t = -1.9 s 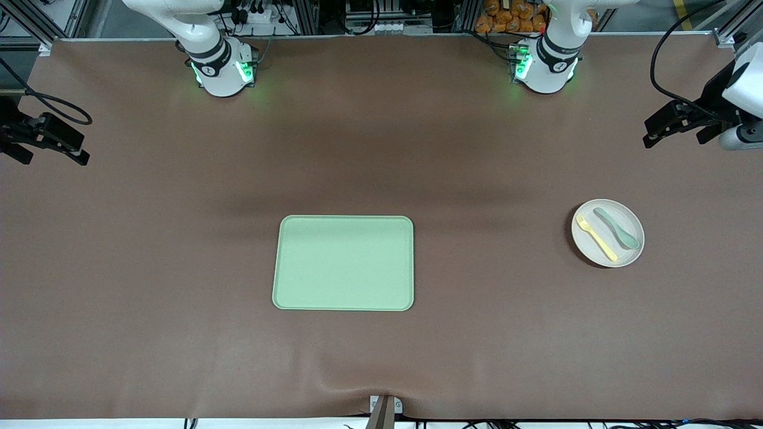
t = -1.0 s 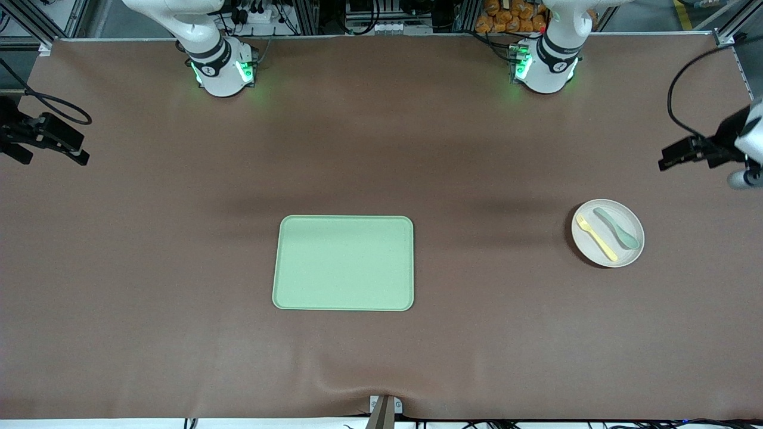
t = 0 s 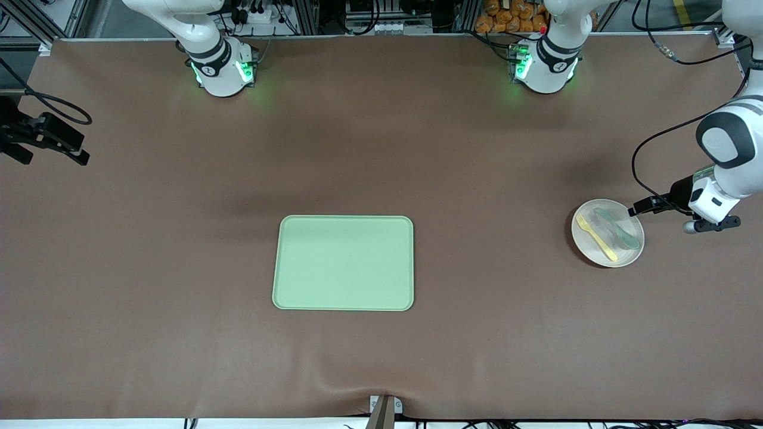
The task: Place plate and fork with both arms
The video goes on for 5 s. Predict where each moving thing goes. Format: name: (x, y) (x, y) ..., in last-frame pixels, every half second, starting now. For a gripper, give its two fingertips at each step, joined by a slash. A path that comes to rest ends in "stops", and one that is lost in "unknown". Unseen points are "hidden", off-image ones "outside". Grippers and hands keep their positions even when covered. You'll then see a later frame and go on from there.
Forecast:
round beige plate: (608, 232) (608, 232) (608, 232) (608, 234) (607, 235) (598, 242) (576, 258) (507, 267) (429, 260) (382, 255) (369, 254)
yellow fork: (596, 238) (596, 238) (596, 238) (596, 239) (595, 240) (586, 247) (564, 263) (496, 271) (419, 262) (373, 256) (359, 256)
pale green spoon: (616, 229) (616, 229) (616, 229) (616, 230) (616, 231) (608, 238) (587, 253) (522, 263) (445, 259) (398, 253) (382, 253)
robot's left gripper: (632, 214)/(654, 211) (632, 220)/(650, 217) (634, 224)/(646, 222) (634, 228)/(641, 226) (634, 229)/(637, 228) (630, 233)/(631, 233) (608, 252)/(609, 252) (547, 268)/(548, 268) (460, 264)/(462, 264) (414, 257)/(415, 258) (400, 256)/(401, 256)

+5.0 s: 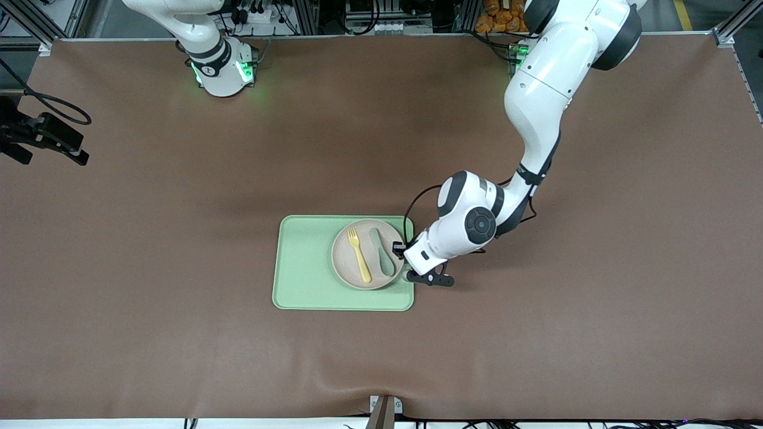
robot's left gripper: (399, 256)/(401, 256) (392, 259)/(407, 261) (407, 267)/(440, 269) (518, 253)/(558, 252) (613, 208)/(658, 203) (641, 169)/(689, 166) (636, 148)/(686, 145) (637, 145)/(687, 141) stops
robot's right gripper: (33, 160)/(85, 161) (33, 160)/(85, 161) (48, 173)/(98, 174) (121, 208)/(166, 203) (217, 229)/(258, 217) (286, 255)/(321, 240) (326, 264)/(352, 252) (342, 257)/(361, 247) stops

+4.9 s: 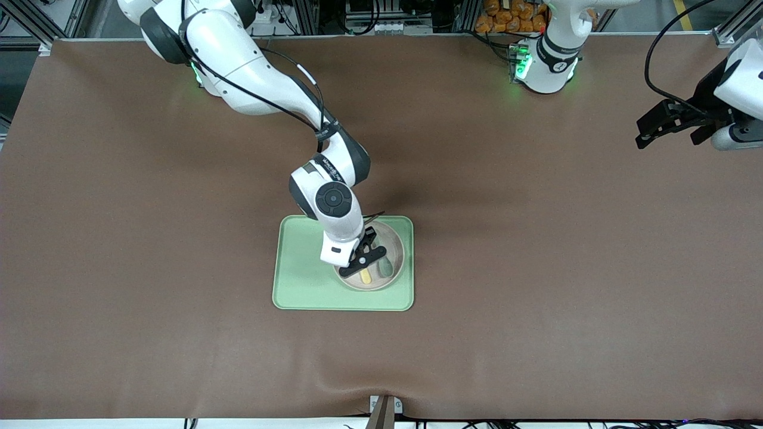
yellow fork: (359, 256) (359, 256) (357, 258) (348, 263) (317, 274) (307, 271) stops
robot's left gripper: (640, 145)/(691, 140) (641, 145)/(691, 140) (639, 142)/(690, 138) (640, 142)/(690, 138) (639, 143)/(689, 138) (639, 143)/(689, 139) (640, 143)/(690, 139) (638, 141)/(688, 137) (636, 140)/(686, 136) (635, 135)/(686, 131) (635, 130)/(686, 126)
robot's right gripper: (348, 257)/(359, 251) (349, 257)/(360, 251) (353, 257)/(358, 255) (344, 259)/(349, 257) (312, 271)/(317, 270) (302, 266)/(306, 265) (297, 265)/(315, 264) (263, 269)/(298, 269) (220, 265)/(259, 267) (171, 249)/(211, 249) (96, 194)/(146, 195)

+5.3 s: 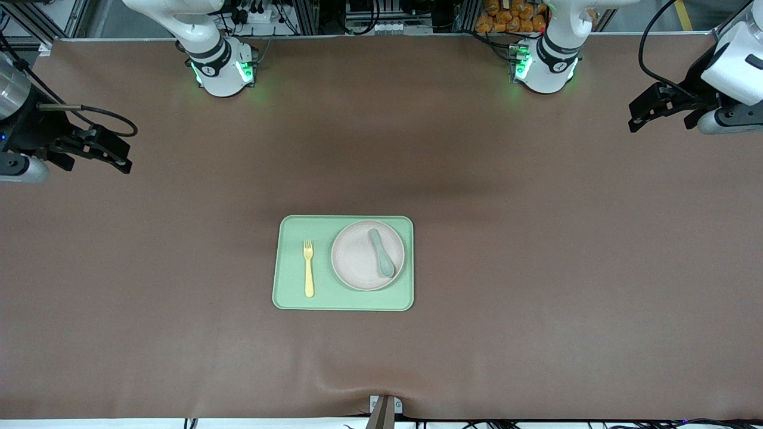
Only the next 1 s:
robot's right gripper: (75, 166)/(128, 169) (64, 146)/(117, 146) (56, 151)/(110, 150)

